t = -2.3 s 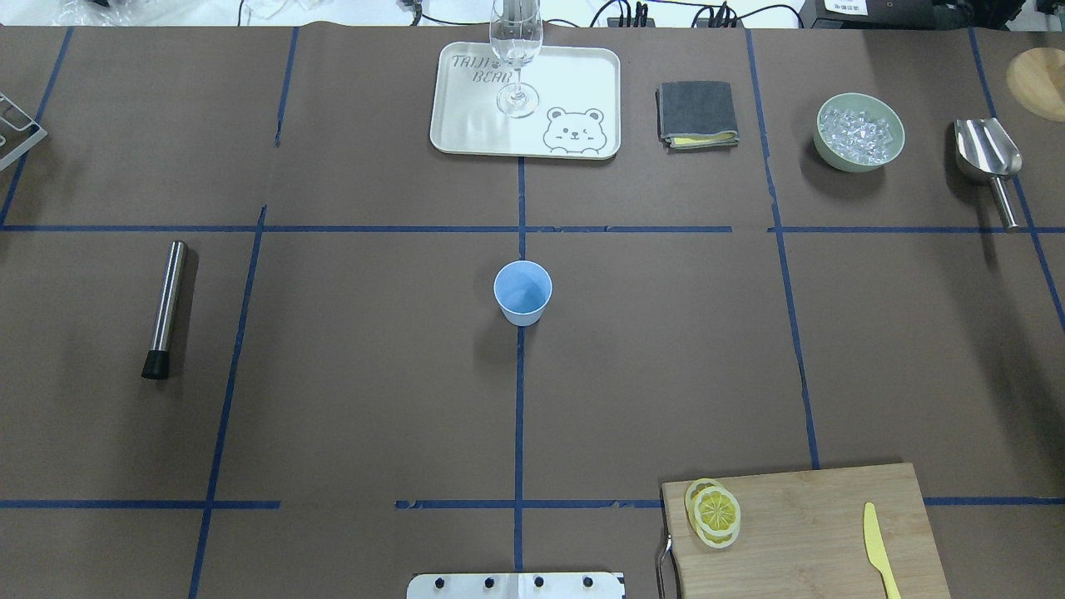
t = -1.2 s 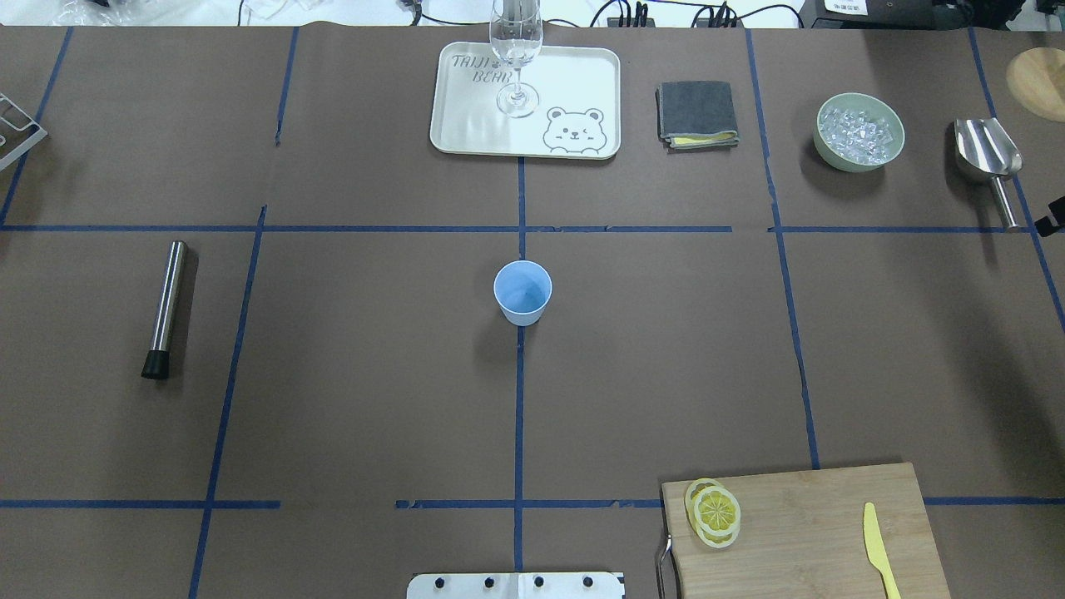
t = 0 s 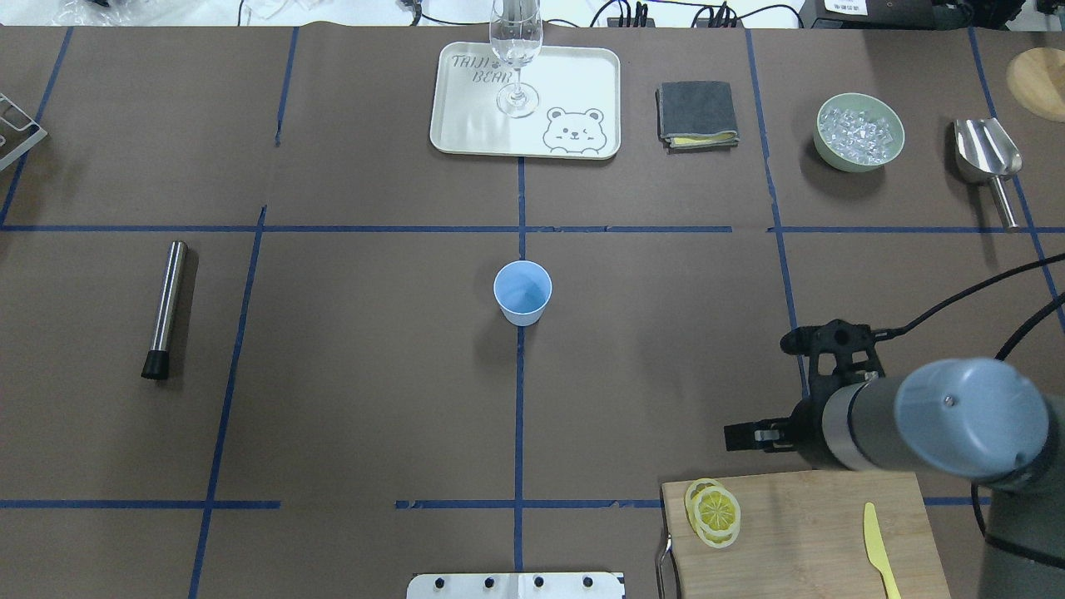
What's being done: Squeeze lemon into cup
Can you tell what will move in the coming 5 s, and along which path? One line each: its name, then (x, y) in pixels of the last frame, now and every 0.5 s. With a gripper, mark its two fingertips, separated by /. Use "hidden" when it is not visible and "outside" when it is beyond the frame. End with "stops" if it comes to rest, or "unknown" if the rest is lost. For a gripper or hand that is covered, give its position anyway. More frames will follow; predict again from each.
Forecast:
lemon slice: (717, 511) (717, 511) (717, 511) (717, 511) (716, 509) (713, 503) (710, 497) (707, 489) (709, 475) (702, 454) (654, 405)
robot's right gripper: (737, 437)/(805, 433) (692, 509)/(760, 505) (690, 523)/(757, 517) (687, 524)/(754, 518) (687, 523)/(749, 518) (692, 519)/(737, 515) (693, 505)/(736, 502) (698, 496)/(728, 495) (701, 482)/(732, 481) (702, 469)/(726, 469) (663, 434)/(685, 435)

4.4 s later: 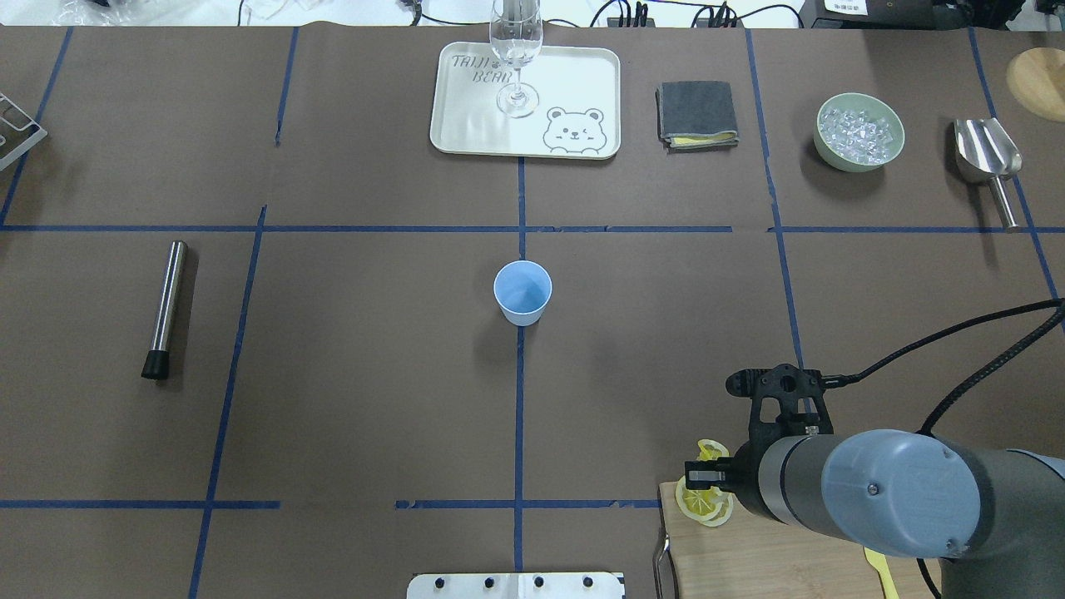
lemon slice: (711, 463) (662, 414) (614, 365) (567, 309) (535, 272) (524, 270) (527, 286) (522, 300) stops
robot's left gripper: outside outside outside outside outside outside outside outside outside (46, 220)/(105, 223) (119, 264)/(175, 266)
robot's right gripper: (703, 471)/(729, 471) (671, 441)/(694, 442) (617, 377)/(637, 379) (561, 290)/(581, 294) (519, 249)/(538, 252) (520, 260)/(541, 264) (519, 272)/(549, 277) (507, 276)/(556, 284) (509, 272)/(569, 283) (625, 241)/(695, 256) (702, 241)/(772, 250)

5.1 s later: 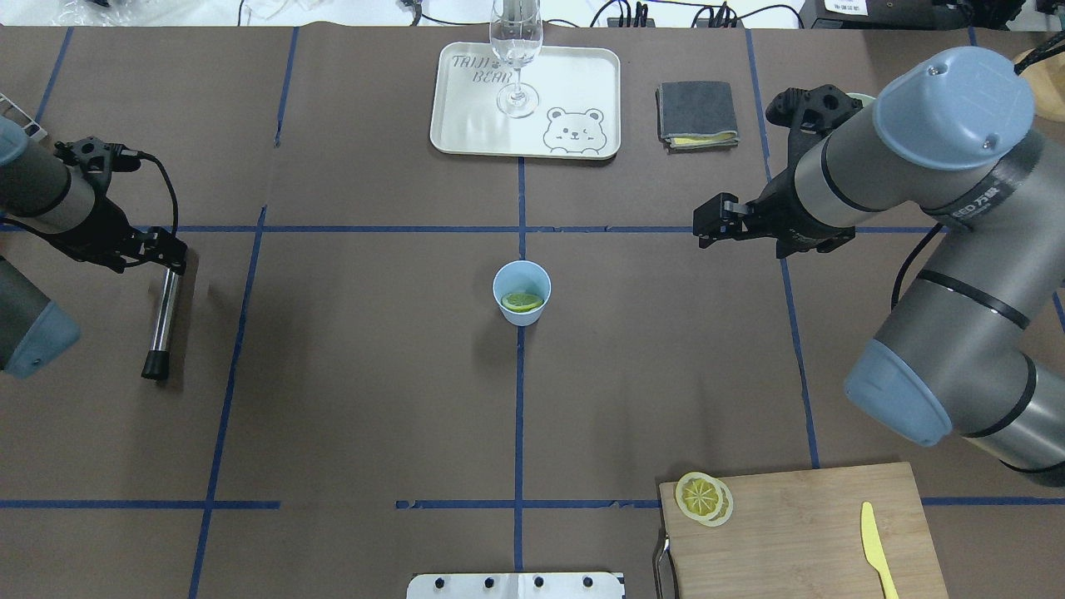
steel muddler with black tip: (165, 310) (171, 304) (177, 299) (240, 281) (358, 252) (472, 223) (484, 194) (491, 214) (499, 227) (506, 239) (511, 249)
robot's left gripper: (127, 265)/(182, 267) (160, 273)/(198, 277) (180, 268)/(197, 270) (229, 235)/(247, 236) (364, 214)/(384, 214) (465, 182)/(486, 185) (470, 151)/(492, 154) (475, 176)/(498, 179) (491, 185)/(514, 188) (497, 204)/(519, 207) (499, 220)/(520, 224)
robot's right gripper: (704, 241)/(775, 250) (706, 242)/(776, 251) (705, 242)/(775, 251) (719, 244)/(790, 253) (747, 243)/(818, 253) (794, 241)/(866, 244) (820, 241)/(892, 242) stops

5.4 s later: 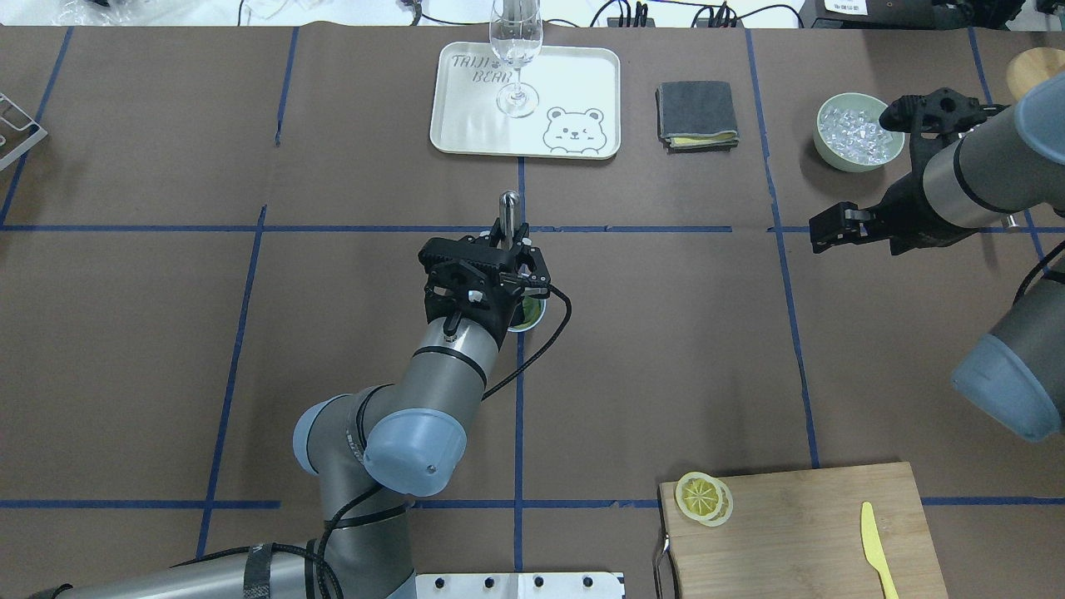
steel muddler with black tip: (513, 251) (520, 228) (455, 222) (351, 249) (239, 285) (131, 320) stops
robot's left gripper: (506, 219)/(527, 223) (514, 191)/(537, 197) (438, 179)/(461, 187) (318, 172)/(338, 180) (189, 206)/(206, 213) (142, 282)/(160, 285) (140, 283)/(158, 283) (141, 281)/(159, 282) (113, 262)/(167, 264) outside/(18, 203) outside
robot's right gripper: (817, 246)/(889, 247) (816, 246)/(888, 247) (816, 245)/(888, 247) (816, 245)/(888, 246) (816, 245)/(888, 247) (818, 246)/(889, 248) (817, 247)/(889, 249) (817, 247)/(888, 249) (827, 242)/(898, 244) (926, 224)/(997, 222) outside

